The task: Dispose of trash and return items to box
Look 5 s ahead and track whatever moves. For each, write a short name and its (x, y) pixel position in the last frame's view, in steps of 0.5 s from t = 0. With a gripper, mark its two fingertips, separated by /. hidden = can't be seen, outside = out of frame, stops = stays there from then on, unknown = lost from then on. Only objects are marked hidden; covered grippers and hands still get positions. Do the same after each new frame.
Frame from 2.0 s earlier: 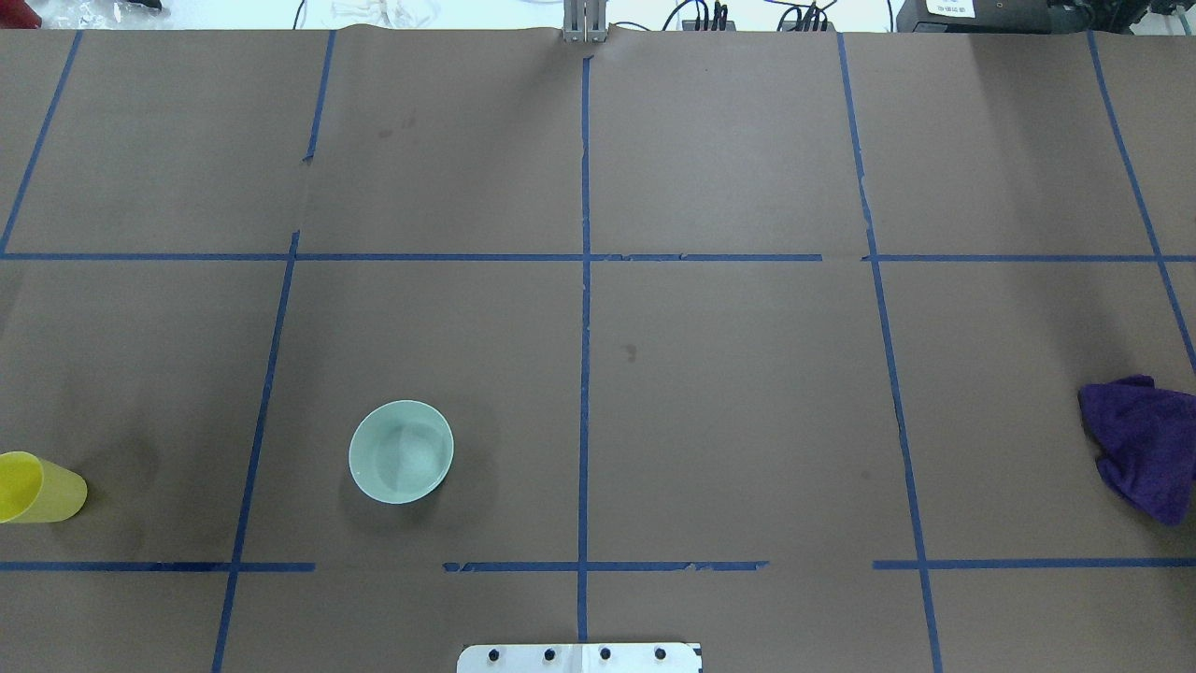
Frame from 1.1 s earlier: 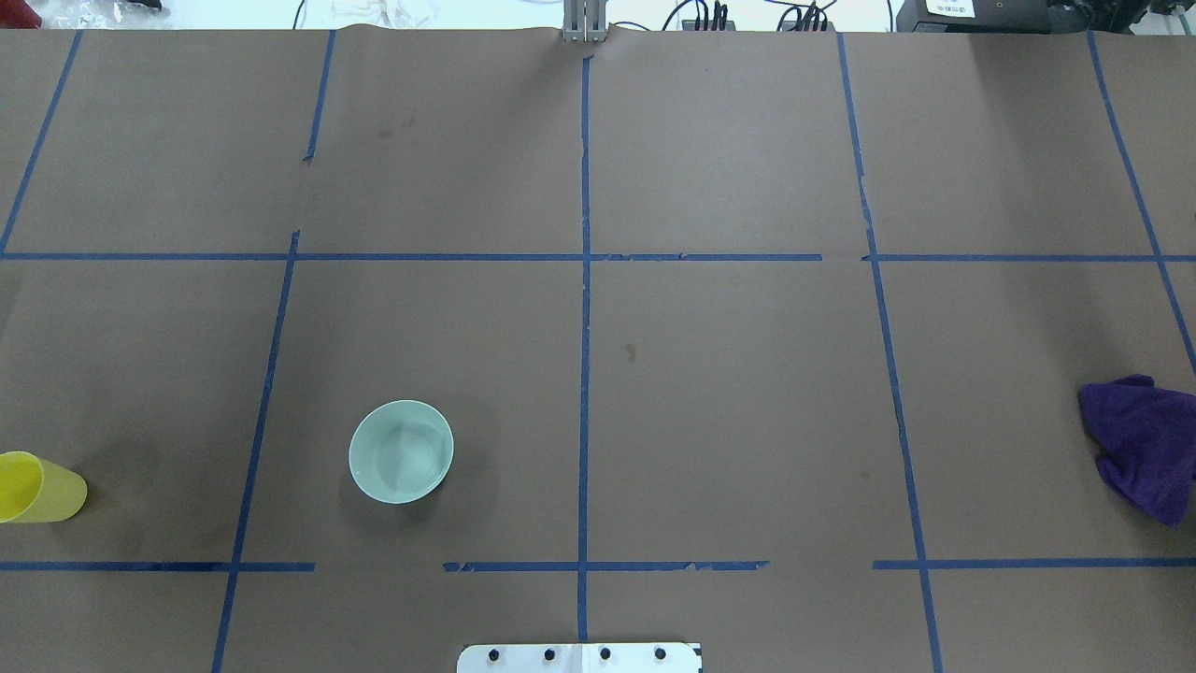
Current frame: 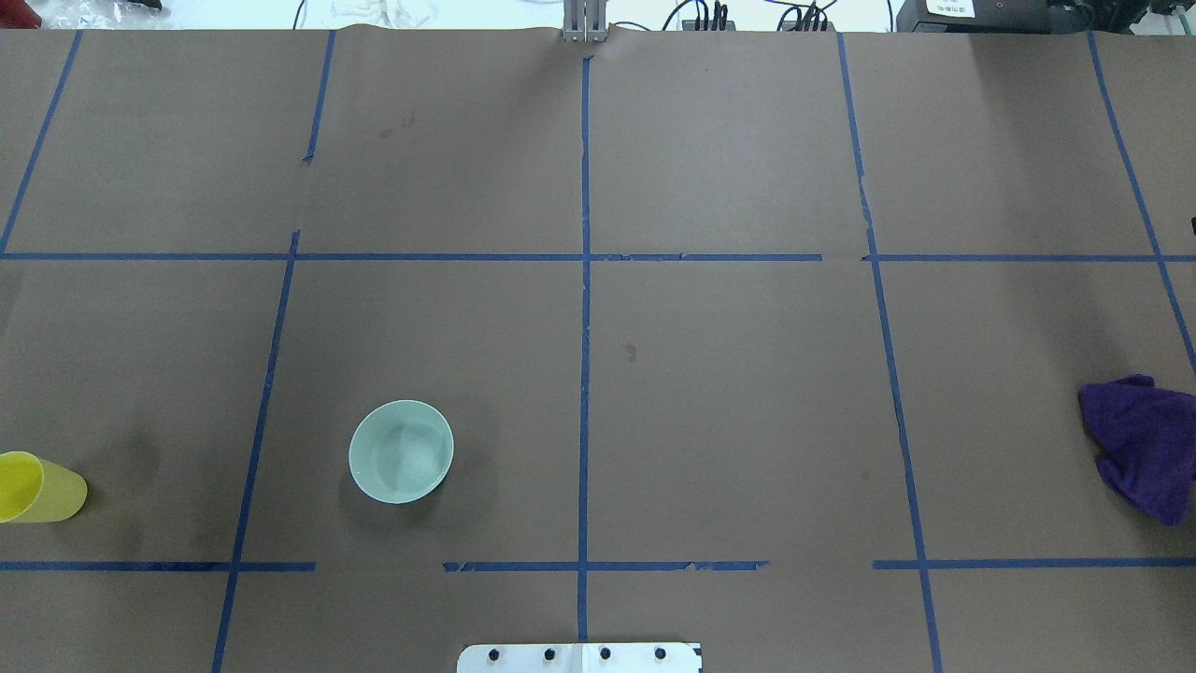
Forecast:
yellow cup: (36, 488) (36, 488) (36, 488) (36, 488) (36, 488) (36, 488) (31, 492) (33, 477) (5, 433) hidden hidden
robot's left gripper: outside outside outside/(13, 456) outside/(10, 471) outside/(13, 488) outside/(26, 500) (2, 498)/(25, 500) (18, 482)/(20, 483) outside outside outside
robot's right gripper: outside (1194, 229)/outside (1186, 230)/outside (1185, 230)/outside (1187, 232)/outside (1186, 231)/outside (1185, 229)/outside (1184, 228)/outside (1183, 229)/outside (1172, 229)/outside (1165, 229)/outside

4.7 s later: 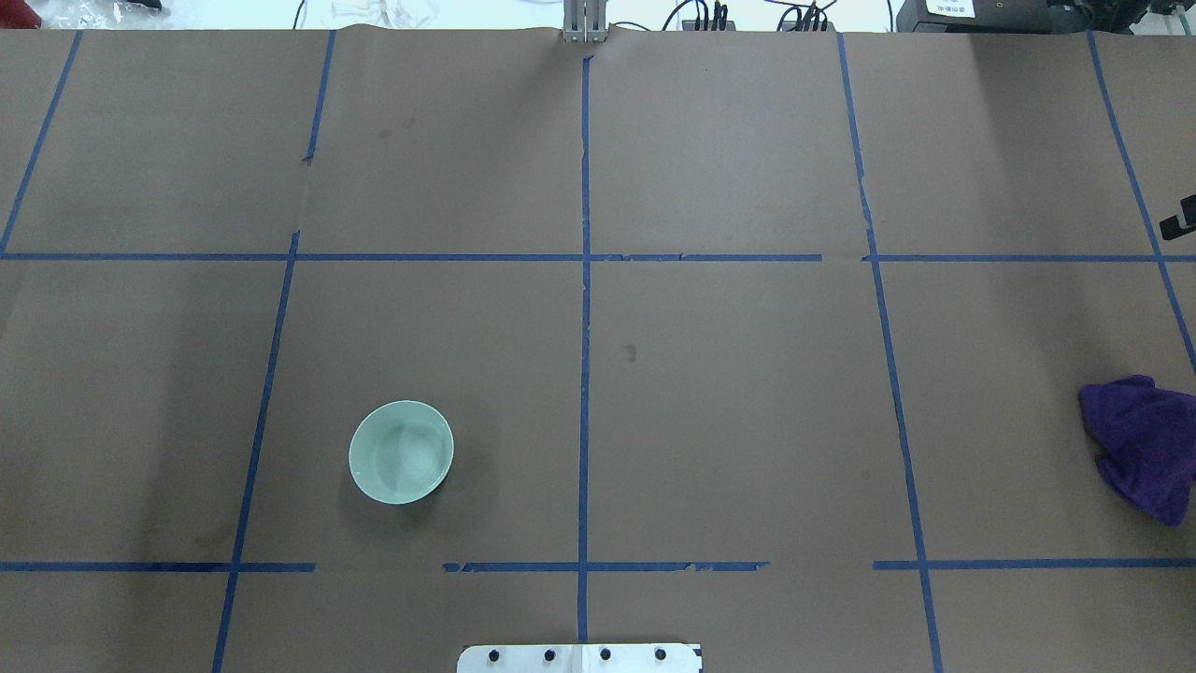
robot's left gripper: outside outside outside outside outside outside outside outside outside (20, 262)/(88, 273) (158, 349)/(231, 350)
robot's right gripper: (1168, 228)/outside (1164, 229)/outside (1163, 229)/outside (1159, 230)/outside (1151, 234)/outside (1140, 231)/outside (1126, 240)/(1194, 245) (1115, 310)/(1186, 320) (1136, 389)/outside (1125, 413)/outside (1157, 423)/(1169, 424)

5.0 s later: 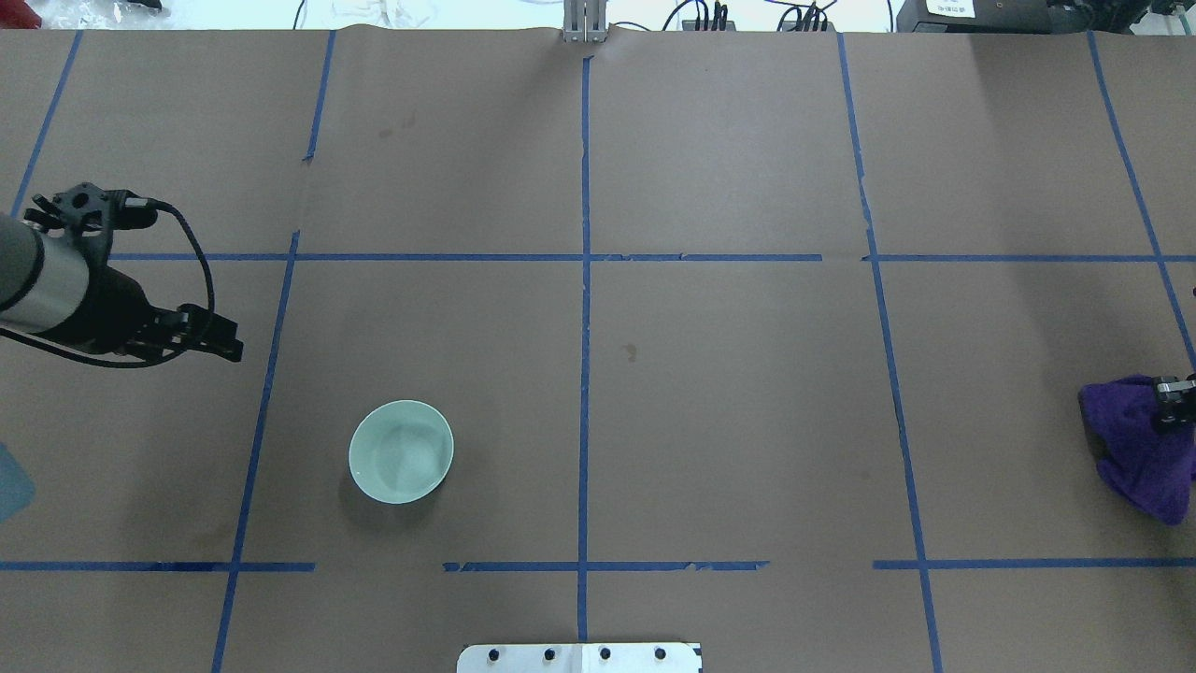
pale green bowl: (400, 451) (400, 451) (400, 451) (400, 451) (402, 449) (409, 430) (335, 369) (203, 284) (71, 199) hidden hidden
purple cloth: (1144, 443) (1149, 377) (1181, 322) hidden hidden hidden hidden hidden hidden hidden hidden
robot's left gripper: (160, 350)/(233, 350) (269, 412)/(342, 399) (331, 448)/(401, 433) (348, 456)/(397, 446) (365, 458)/(382, 454) (372, 451)/(376, 451) (351, 368)/(353, 368) (238, 255)/(241, 255) (39, 193)/(42, 193) outside outside
robot's right gripper: (1157, 423)/(1168, 424) (1178, 366)/(1181, 366) outside outside outside outside outside outside outside outside outside

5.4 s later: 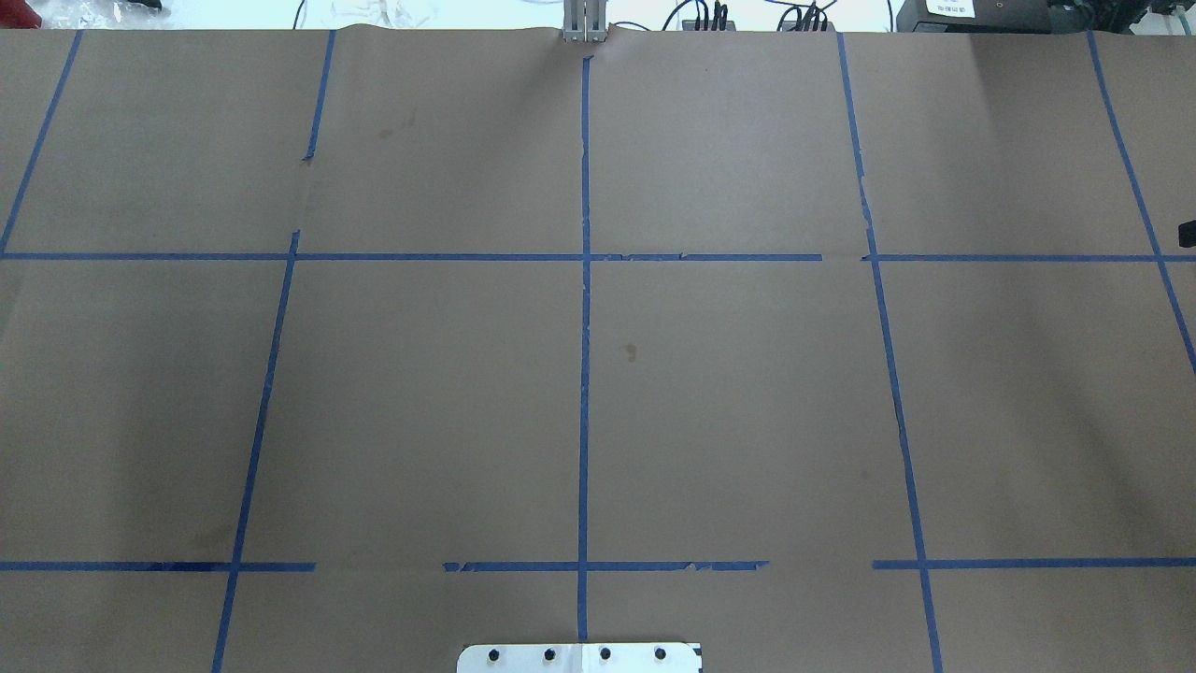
robot's right gripper: (1187, 234)/outside (1182, 238)/outside (1181, 239)/outside (1182, 239)/outside (1182, 240)/outside outside outside outside outside outside outside

